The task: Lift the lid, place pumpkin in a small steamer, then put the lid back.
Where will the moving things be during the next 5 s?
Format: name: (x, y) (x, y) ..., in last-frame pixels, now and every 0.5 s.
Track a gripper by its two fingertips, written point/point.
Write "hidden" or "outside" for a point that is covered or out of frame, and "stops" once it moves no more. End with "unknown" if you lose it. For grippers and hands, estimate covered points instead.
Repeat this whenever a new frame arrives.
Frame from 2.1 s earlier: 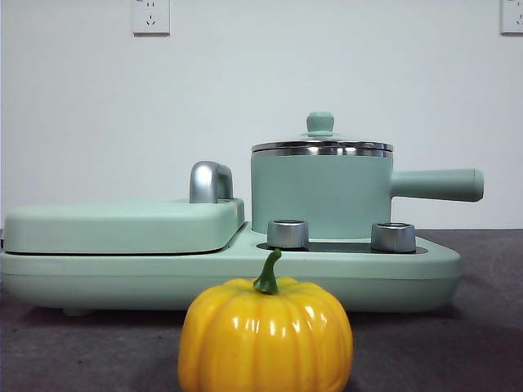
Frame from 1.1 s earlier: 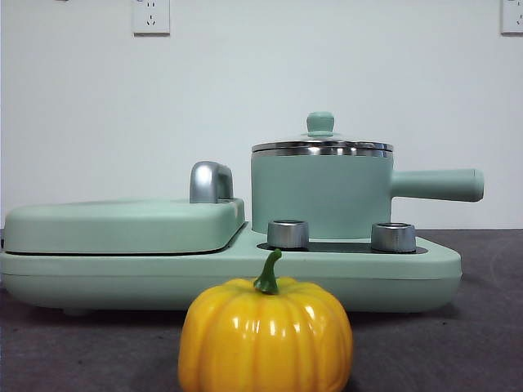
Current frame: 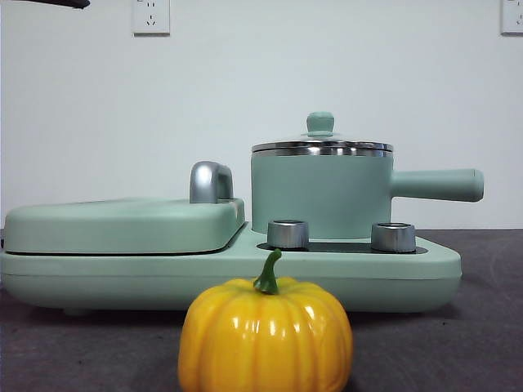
glass lid with green knob: (322, 139) (322, 139) (322, 139) (322, 139) (322, 139) (322, 139) (322, 138) (319, 131) (304, 96) (257, 33) (191, 11)
left gripper: (87, 5)/(92, 0) (127, 23)/(155, 0) (210, 53)/(267, 4) (278, 80)/(336, 41) (296, 125)/(353, 103) (299, 134)/(349, 125) (309, 133)/(344, 132) (315, 123)/(339, 121) (299, 79)/(324, 76) (250, 12)/(276, 10) (183, 0)/(209, 0)

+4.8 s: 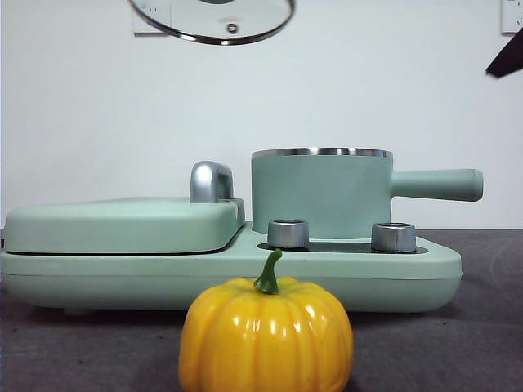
glass lid with green knob: (212, 7) (155, 16) (109, 23) (90, 26) (89, 26) (89, 26) (88, 26) (88, 27) stops
yellow pumpkin: (266, 339) (266, 339) (266, 339) (266, 339) (266, 339) (268, 339) (289, 296) (303, 91) (323, 114) (320, 165) hidden
left gripper: (204, 0)/(230, 0) (147, 0)/(173, 0) (104, 0)/(130, 0) (89, 0)/(114, 0) (88, 1)/(114, 0) (88, 1)/(114, 0) (88, 1)/(114, 0) (88, 2)/(114, 1) (88, 2)/(114, 1) (89, 4)/(115, 3) (90, 6)/(116, 6)
right gripper: (466, 0)/(490, 74) (344, 44)/(412, 124) (234, 114)/(344, 185) (198, 219)/(323, 246) (194, 303)/(321, 294) (192, 350)/(317, 328) (220, 322)/(332, 289) (256, 93)/(345, 99) (285, 117)/(359, 119) (290, 164)/(354, 167) (283, 189)/(346, 191)

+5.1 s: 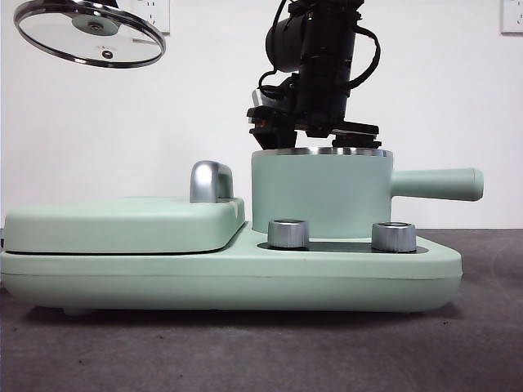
glass lid with green knob: (90, 31) (90, 31) (91, 32) (101, 37) (136, 32) (201, 33) (280, 72) (315, 117) (323, 130) (326, 134) (335, 133)
left gripper: (91, 7)/(117, 7) (91, 7)/(117, 7) (91, 7)/(117, 7) (100, 11)/(126, 11) (135, 5)/(161, 3) (197, 7)/(223, 6) (274, 50)/(301, 46) (312, 102)/(337, 100) (319, 119)/(345, 116) (322, 127)/(348, 125) (330, 125)/(356, 122)
right gripper: (282, 193)/(345, 194) (282, 202)/(349, 202) (279, 156)/(346, 161) (340, 3)/(416, 26) outside outside outside outside outside outside outside

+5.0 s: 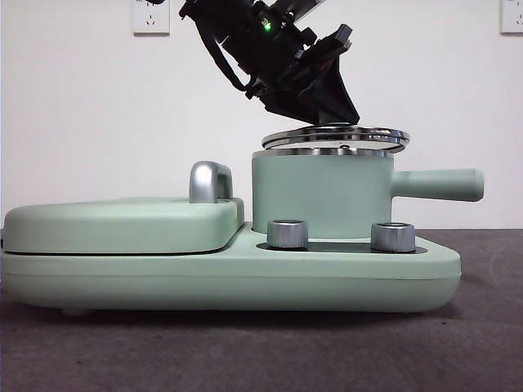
glass lid with green knob: (336, 133) (320, 135) (321, 135) stops
left gripper: (331, 125)/(357, 122) (315, 128)/(342, 127) (317, 128)/(343, 126) (318, 129)/(344, 128) (317, 131)/(345, 130) (312, 128)/(349, 120) (302, 121)/(352, 97) outside outside outside outside

